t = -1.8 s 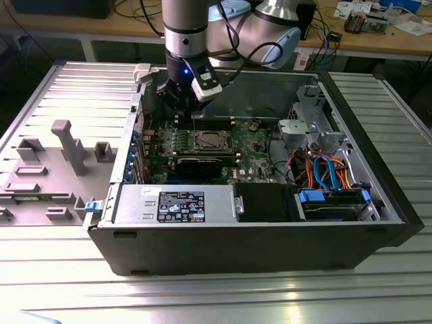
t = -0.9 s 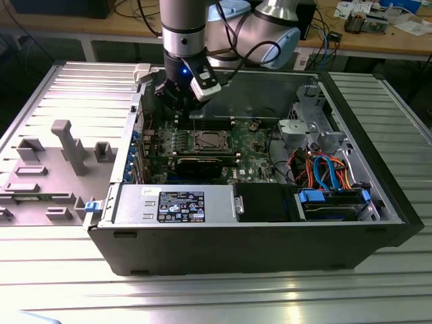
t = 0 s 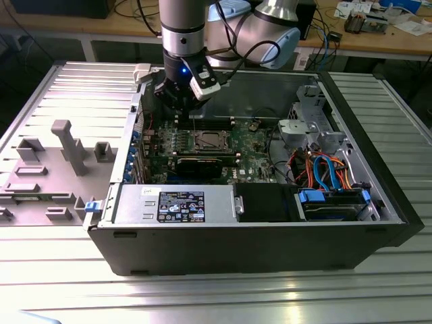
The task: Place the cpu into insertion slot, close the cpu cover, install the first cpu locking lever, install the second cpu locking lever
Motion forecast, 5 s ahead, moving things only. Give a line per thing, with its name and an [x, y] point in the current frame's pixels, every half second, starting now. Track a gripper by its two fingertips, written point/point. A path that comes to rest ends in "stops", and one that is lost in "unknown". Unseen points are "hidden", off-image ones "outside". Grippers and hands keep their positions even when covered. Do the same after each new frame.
metal cpu locking lever: [194, 124] [194, 124] [194, 124] [194, 124] [195, 123] [196, 123] [205, 124] stops
gripper: [185, 121]/[185, 121] [185, 121]/[185, 121] [185, 120]/[185, 120] [185, 118]/[185, 118] [188, 117]/[188, 117] [194, 117]/[194, 117] stops

